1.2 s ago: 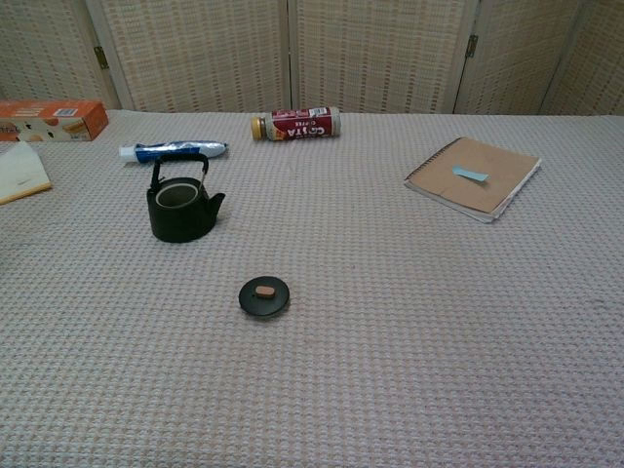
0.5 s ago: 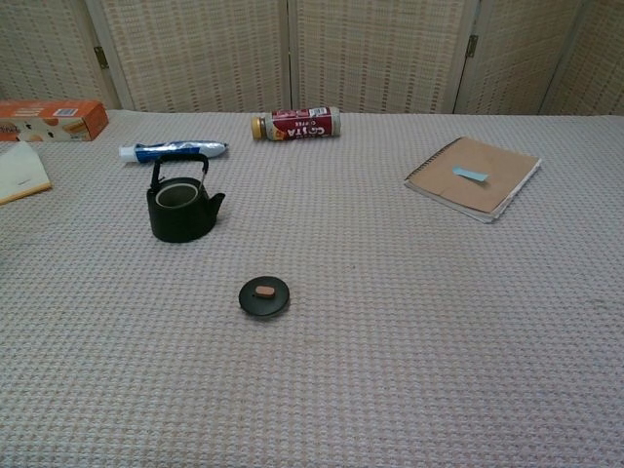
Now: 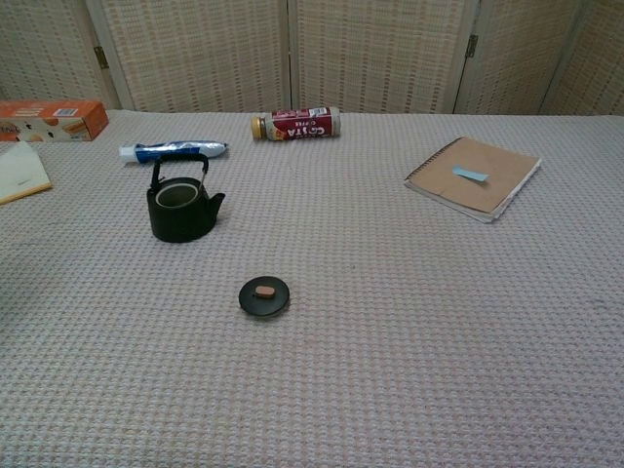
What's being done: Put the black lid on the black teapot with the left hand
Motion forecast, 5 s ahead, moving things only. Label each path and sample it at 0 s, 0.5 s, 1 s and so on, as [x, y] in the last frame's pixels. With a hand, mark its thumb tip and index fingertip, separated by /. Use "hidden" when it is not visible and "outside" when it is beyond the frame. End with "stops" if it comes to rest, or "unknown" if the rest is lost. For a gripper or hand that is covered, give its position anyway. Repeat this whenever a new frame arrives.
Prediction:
black teapot lid: [264, 295] [264, 295] [264, 295] [264, 295] [264, 295] [262, 296] [253, 283] [216, 232] [174, 173] [173, 182] [176, 193]
left robot hand: outside [93, 242]/[165, 175] [179, 285]/[254, 237] [210, 303]/[279, 263] [226, 312]/[289, 277] [232, 313]/[286, 284] [228, 297]/[275, 270] [195, 247]/[236, 219] [155, 189]/[189, 160] [154, 197]/[186, 171] [154, 193]/[197, 140]

